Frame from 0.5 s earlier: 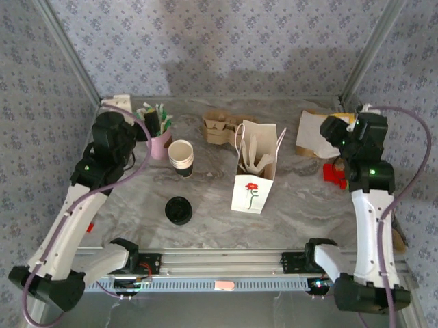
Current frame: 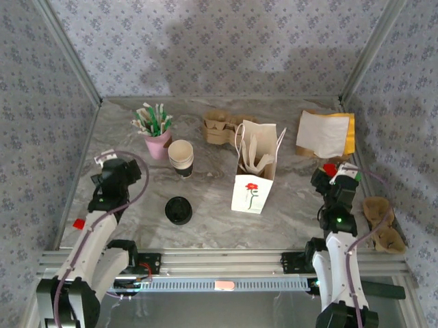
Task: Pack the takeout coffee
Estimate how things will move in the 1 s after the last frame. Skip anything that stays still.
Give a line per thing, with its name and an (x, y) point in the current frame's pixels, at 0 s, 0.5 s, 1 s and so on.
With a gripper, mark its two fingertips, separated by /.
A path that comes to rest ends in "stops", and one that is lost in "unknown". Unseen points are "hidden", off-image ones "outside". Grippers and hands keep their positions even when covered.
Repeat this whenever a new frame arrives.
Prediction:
robot's left gripper: (102, 173)/(128, 163) (113, 177)/(137, 170) (123, 160)/(146, 157)
robot's right gripper: (321, 170)/(340, 178) (296, 168)/(317, 169) (290, 157)/(313, 157)

